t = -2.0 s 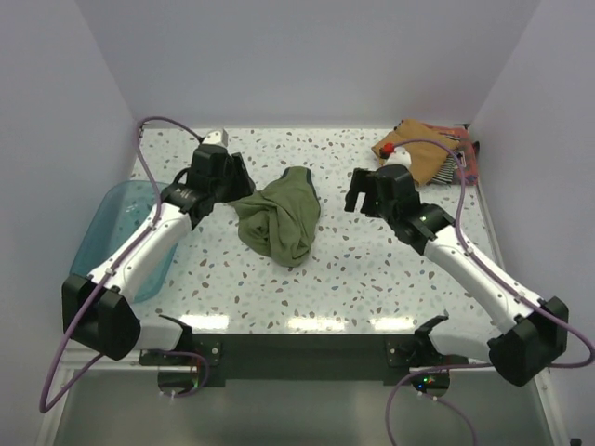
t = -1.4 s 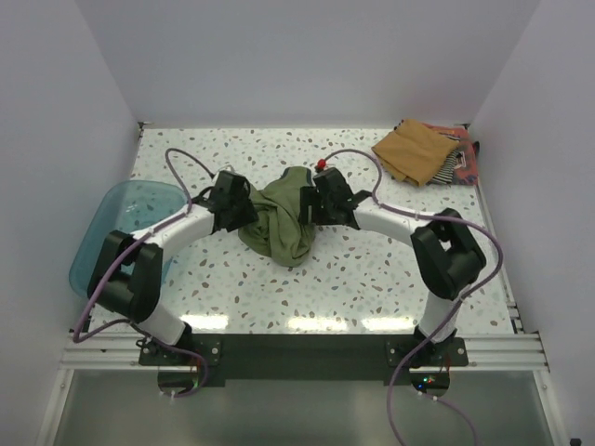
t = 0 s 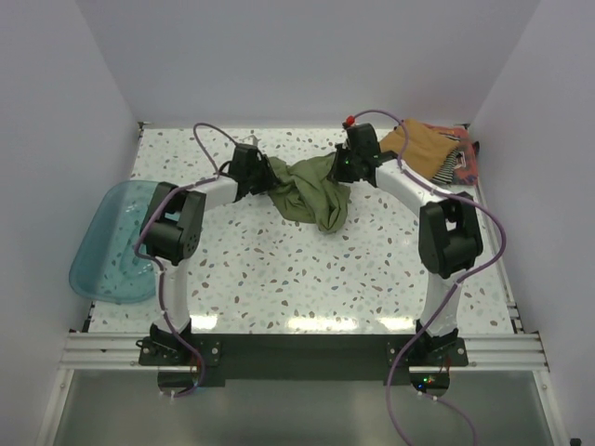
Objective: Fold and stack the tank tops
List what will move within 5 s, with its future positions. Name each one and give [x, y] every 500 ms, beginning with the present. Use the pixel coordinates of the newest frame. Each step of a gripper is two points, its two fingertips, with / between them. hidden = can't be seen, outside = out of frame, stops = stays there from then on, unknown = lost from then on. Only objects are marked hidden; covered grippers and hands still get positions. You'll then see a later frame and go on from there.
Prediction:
olive green tank top: [311, 190] [308, 189] [290, 192] [292, 204] [290, 211] [290, 212] [291, 211] [292, 211] [292, 211] [299, 206] [316, 190]
robot's left gripper: [270, 186]/[279, 183] [252, 193]/[252, 193] [245, 245]/[245, 245] [253, 228]/[261, 226] [254, 222]/[263, 220] [279, 247]/[291, 248] [264, 249]/[274, 249] [220, 243]/[232, 242] [221, 253]/[233, 252] [230, 254]/[230, 254] [289, 182]/[289, 182]
robot's right gripper: [330, 178]/[330, 178] [342, 156]/[342, 156] [347, 128]/[347, 128] [335, 125]/[357, 127] [322, 214]/[337, 213] [320, 218]/[334, 218] [334, 200]/[334, 200] [335, 196]/[335, 196] [335, 197]/[335, 197] [338, 198]/[338, 198] [348, 193]/[348, 193]

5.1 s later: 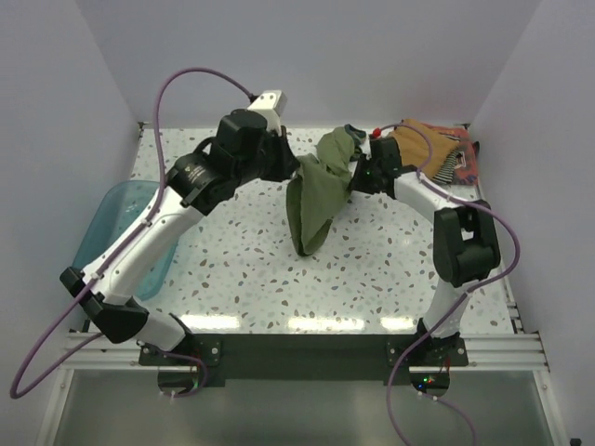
olive green tank top: [321, 186] [318, 182] [308, 178] [298, 178] [297, 178] [297, 183] [295, 181] [293, 168] [290, 136] [287, 99] [284, 61]
robot's left gripper: [300, 164]/[300, 164] [322, 131]/[322, 131] [282, 118]/[282, 118] [282, 119]/[282, 119] [279, 119]/[279, 119] [275, 121]/[275, 121] [205, 135]/[205, 135] [155, 110]/[155, 110] [144, 74]/[144, 74] [211, 17]/[211, 17] outside
robot's right gripper: [349, 187]/[353, 188] [364, 191]/[373, 194] [328, 227]/[337, 227] [295, 222]/[305, 219] [288, 225]/[296, 223] [296, 229]/[296, 229] [348, 217]/[348, 217] [442, 127]/[442, 127] [461, 83]/[461, 83] [383, 31]/[383, 31] [428, 17]/[428, 17]

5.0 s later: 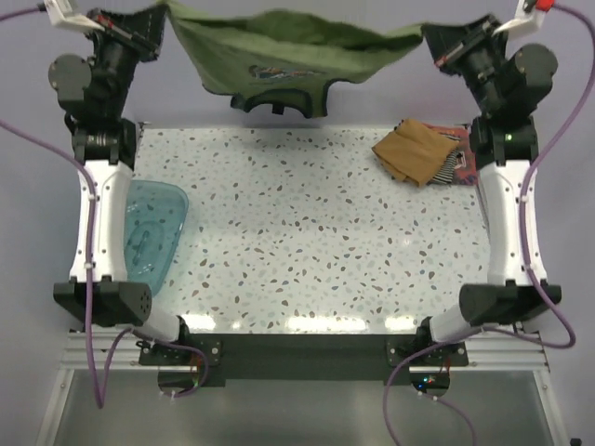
olive green tank top: [284, 59] [293, 153] [292, 216] [294, 218] stops
robot's left gripper: [164, 6]/[164, 6] [220, 232]/[220, 232] [218, 276]/[218, 276] [216, 290]/[223, 284] [192, 247]/[207, 237] [168, 164]/[183, 152] [158, 137]/[174, 126] [160, 138]/[176, 127] [166, 149]/[182, 138] [184, 176]/[196, 168] [215, 190]/[223, 186]
robot's right gripper: [424, 30]/[424, 30] [384, 239]/[384, 239] [392, 280]/[392, 280] [395, 286]/[403, 292] [369, 258]/[386, 265] [241, 305]/[252, 302] [200, 309]/[210, 306] [208, 300]/[219, 297] [221, 301]/[221, 301] [235, 307]/[235, 307] [239, 311]/[239, 311]

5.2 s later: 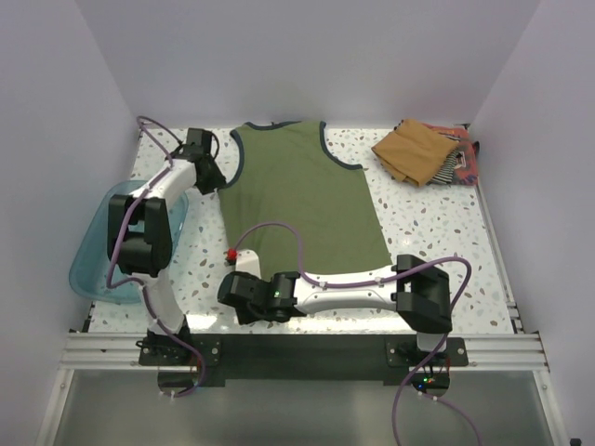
olive green tank top: [298, 218] [298, 218] [298, 219] [288, 226] [301, 224] [306, 224] [307, 224] [307, 224] [301, 223] [286, 236] [285, 237]
robot's left gripper: [214, 190]/[221, 186] [216, 198]/[223, 194] [215, 193]/[215, 193] [204, 181]/[204, 181] [243, 160]/[243, 160] [271, 168]/[271, 168] [276, 169]/[284, 167] [269, 170]/[273, 169] [248, 186]/[250, 185] [235, 173]/[249, 168] [277, 165]/[294, 163]
robot's right gripper: [240, 313]/[240, 313] [241, 311]/[241, 311] [235, 315]/[235, 315] [218, 313]/[218, 313] [258, 302]/[258, 302] [287, 309]/[287, 309] [296, 311]/[304, 311] [291, 302]/[299, 301] [273, 314]/[279, 311] [248, 306]/[258, 302] [338, 204]/[350, 208]

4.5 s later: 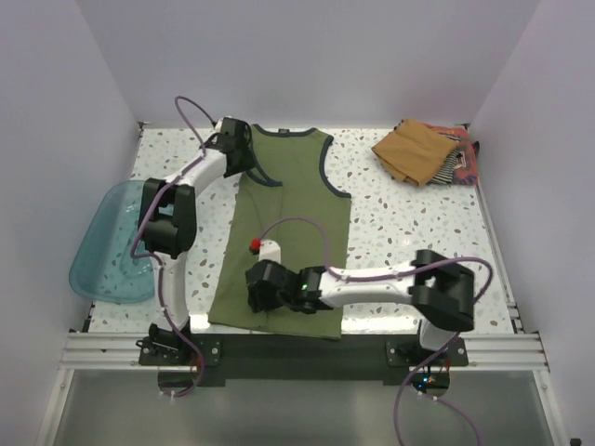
robot's left gripper: [235, 171]/[250, 166] [283, 173]/[300, 171] [325, 267]/[341, 273] [334, 309]/[347, 317] [333, 331]/[344, 338] [342, 332]/[342, 332] [343, 326]/[343, 326] [314, 323]/[314, 323] [287, 324]/[287, 324] [277, 326]/[277, 326] [266, 322]/[281, 321]
robot's right gripper: [250, 300]/[261, 297] [343, 204]/[355, 207] [346, 196]/[356, 198] [349, 202]/[351, 202] [350, 201]/[350, 201] [351, 201]/[351, 201] [358, 201]/[358, 201] [339, 188]/[339, 188] [296, 187]/[296, 187] [286, 186]/[286, 186] [278, 189]/[290, 190]

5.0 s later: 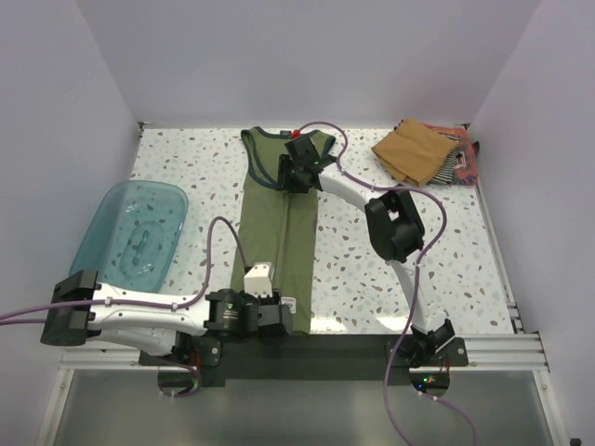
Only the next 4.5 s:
olive green tank top: [277, 232] [277, 232] [277, 232] [278, 233] [281, 236] [281, 236] [281, 236] [281, 236] [280, 231] [286, 215]
robot's left gripper: [266, 320]/[282, 320] [251, 277]/[265, 273] [276, 284]/[277, 284] [279, 305]/[279, 305] [287, 309]/[287, 309] [288, 292]/[288, 292] [267, 279]/[269, 279] [264, 279]/[266, 279] [259, 275]/[261, 275] [250, 261]/[254, 260]
robot's right gripper: [277, 188]/[290, 190] [276, 180]/[289, 182] [272, 192]/[285, 194] [269, 185]/[282, 188] [275, 171]/[287, 175] [276, 201]/[289, 202] [283, 201]/[296, 200] [281, 193]/[291, 193] [273, 194]/[283, 194] [279, 166]/[297, 168]

